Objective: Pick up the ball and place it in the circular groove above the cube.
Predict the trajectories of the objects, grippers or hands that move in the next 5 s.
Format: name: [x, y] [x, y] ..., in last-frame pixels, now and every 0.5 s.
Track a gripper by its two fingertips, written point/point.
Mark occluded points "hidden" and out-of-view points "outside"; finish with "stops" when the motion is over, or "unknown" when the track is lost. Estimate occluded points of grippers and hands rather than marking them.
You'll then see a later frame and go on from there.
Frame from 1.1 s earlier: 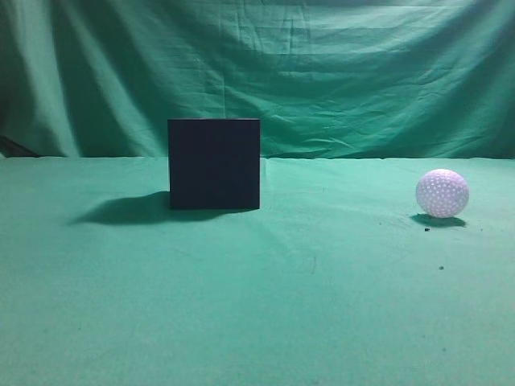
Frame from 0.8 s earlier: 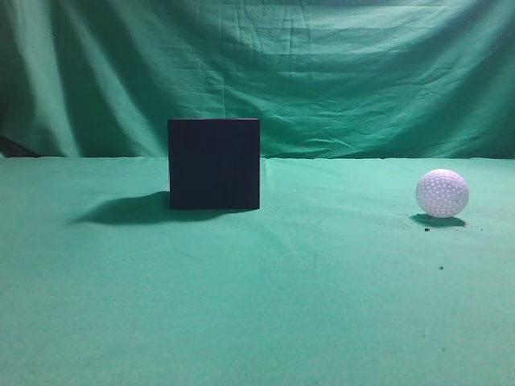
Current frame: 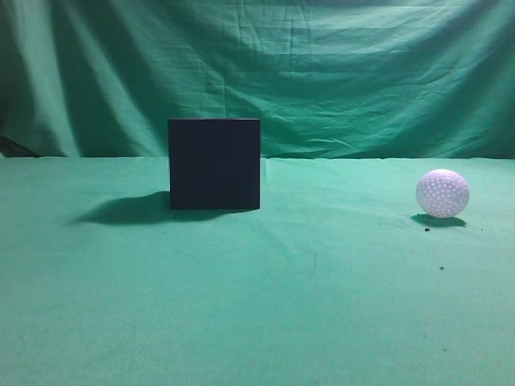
white dimpled ball: [443, 193] [443, 193] [443, 193] [443, 193] [443, 193] [443, 193] [443, 193] [446, 192] [363, 87] [251, 83] [217, 111]
robot's right gripper: outside outside outside outside outside [413, 132]/[460, 130] [416, 187]/[469, 184] [419, 209]/[453, 207] [341, 103]/[369, 106] [199, 74]/[227, 80] [190, 104]/[228, 109]

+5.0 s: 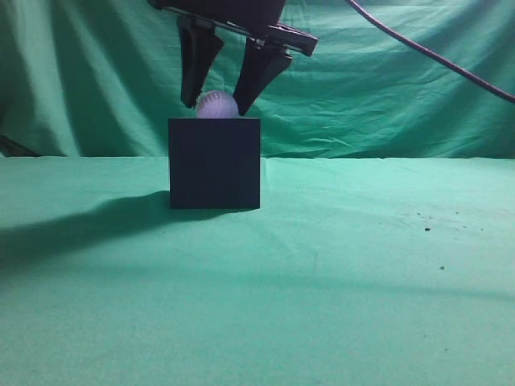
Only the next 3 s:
robot's right gripper: [193, 105]/[226, 109] [207, 67]/[242, 72] outside outside stops

